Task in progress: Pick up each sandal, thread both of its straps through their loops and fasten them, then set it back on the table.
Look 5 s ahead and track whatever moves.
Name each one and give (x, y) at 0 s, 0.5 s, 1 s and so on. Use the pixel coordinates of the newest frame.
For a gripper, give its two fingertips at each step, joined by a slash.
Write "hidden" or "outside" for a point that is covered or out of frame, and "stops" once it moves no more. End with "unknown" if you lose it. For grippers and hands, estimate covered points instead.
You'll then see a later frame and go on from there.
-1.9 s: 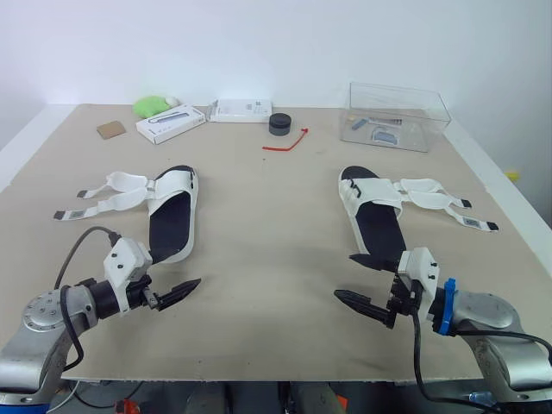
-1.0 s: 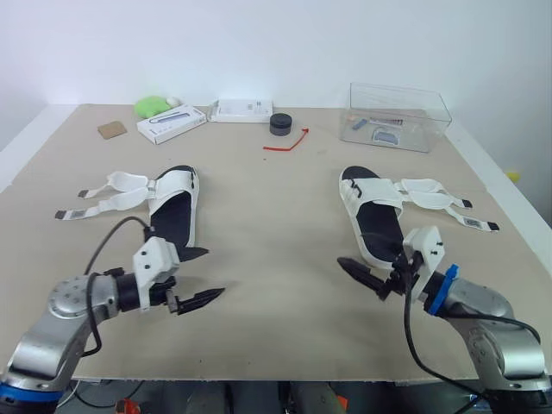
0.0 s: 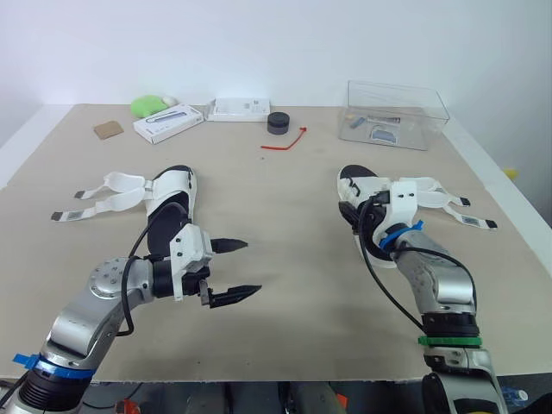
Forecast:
white sandal with black insole: (379, 212) (337, 236) (304, 256) (303, 266) (301, 276) stops
left gripper: (262, 286)/(248, 244) (254, 277)/(239, 236) (247, 270)/(232, 230) (247, 274)/(232, 234) (247, 278)/(233, 237) (248, 282)/(235, 242) (249, 286)/(237, 244) (246, 287)/(241, 266) (249, 284)/(246, 281) (252, 287)/(249, 285) (255, 287)/(250, 286)
right gripper: (339, 204)/(357, 197) (318, 245)/(331, 239) (301, 282)/(310, 275) (303, 296)/(311, 288) (305, 311)/(312, 300) (317, 320)/(332, 291) (340, 320)/(342, 276) (337, 287)/(333, 248) (308, 230)/(318, 219) (298, 215)/(306, 221) (281, 192)/(288, 209)

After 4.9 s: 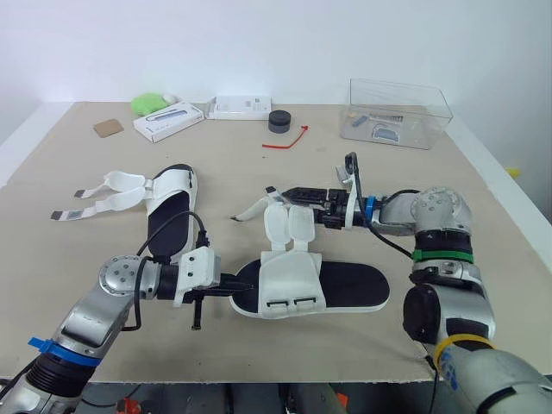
right gripper: (281, 194)/(289, 210) (282, 182)/(285, 204) (278, 175)/(282, 196) (275, 174)/(279, 189) (281, 192)/(283, 195) (283, 227)/(284, 223) (282, 251)/(283, 247) (297, 258)/(296, 239) (326, 292)/(318, 241) (341, 343)/(323, 288) (331, 348)/(319, 305)

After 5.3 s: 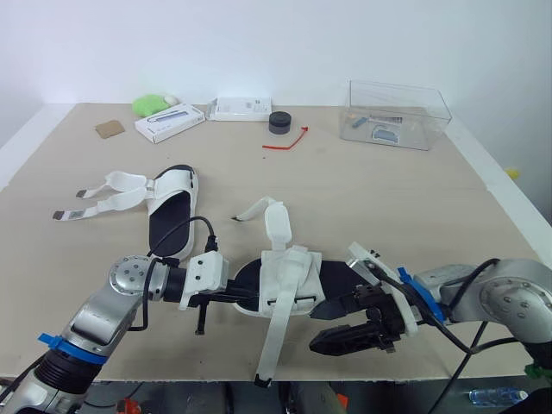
white sandal with black insole: (302, 282) (300, 272) (298, 266) (297, 263) (296, 261) (297, 261) stops
left gripper: (260, 295)/(255, 292) (261, 285)/(256, 285) (259, 280)/(254, 281) stops
right gripper: (309, 347)/(310, 315) (284, 332)/(290, 305) (271, 323)/(279, 305) (264, 316)/(271, 306) (258, 307)/(263, 304) (273, 295)/(277, 293) (281, 234)/(285, 235) (292, 227)/(295, 229) (300, 223)/(303, 225) (300, 228)/(303, 229) (300, 233)/(303, 234)

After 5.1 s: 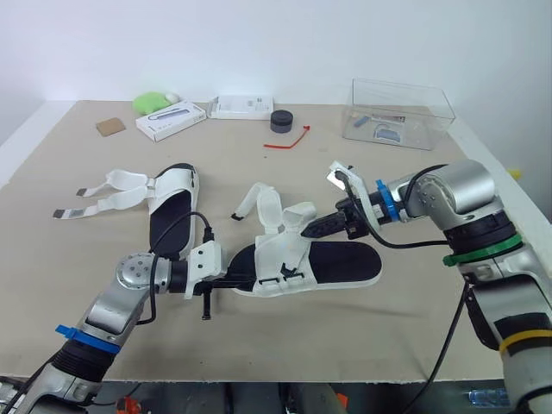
right gripper: (300, 234)/(304, 235) (292, 232)/(295, 233) (283, 240)/(286, 241) (279, 249)/(282, 250) (285, 243)/(289, 244) (284, 245)/(287, 246) (284, 240)/(286, 241) (287, 243)/(290, 245) (288, 250)/(291, 251) (289, 257)/(291, 258) (288, 264)/(291, 264)

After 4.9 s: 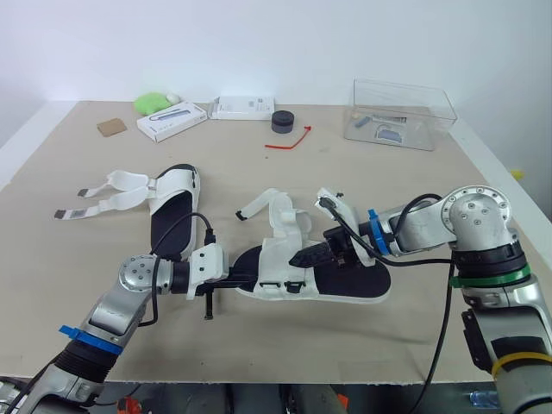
white sandal with black insole: (304, 266) (305, 266) (306, 266) (306, 267) (307, 271) (307, 272) (307, 272) (306, 269) (301, 256) stops
left gripper: (258, 279)/(254, 280) (259, 278)/(254, 280) (259, 277)/(255, 279) (259, 277)/(255, 279) (259, 277)/(255, 279) (258, 277)/(255, 278) (258, 276)/(255, 278) (257, 274)/(254, 275) (254, 264)/(251, 266) stops
right gripper: (289, 262)/(292, 263) (285, 270)/(288, 270) (282, 278)/(285, 277) (279, 248)/(286, 249) (286, 267)/(291, 267) (297, 292)/(301, 281) (310, 319)/(313, 293) (301, 321)/(311, 294) (290, 304)/(300, 282) (286, 301)/(291, 299) (299, 328)/(303, 324)

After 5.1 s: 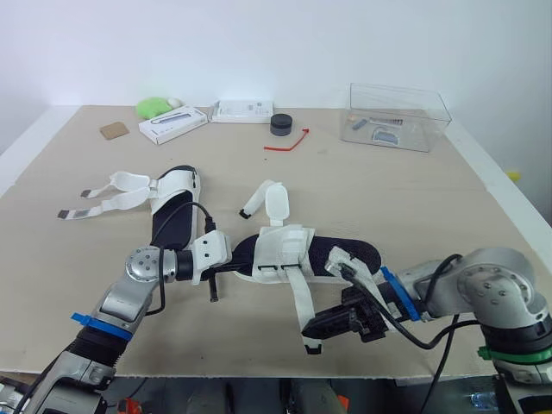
right gripper: (302, 333)/(305, 329) (311, 332)/(313, 293) (311, 319)/(296, 277) (299, 314)/(278, 277) (286, 304)/(276, 286) (276, 277)/(274, 273) (279, 240)/(278, 237) (292, 229)/(291, 226) (296, 229)/(296, 227) (282, 225)/(282, 223) (268, 221)/(268, 218)

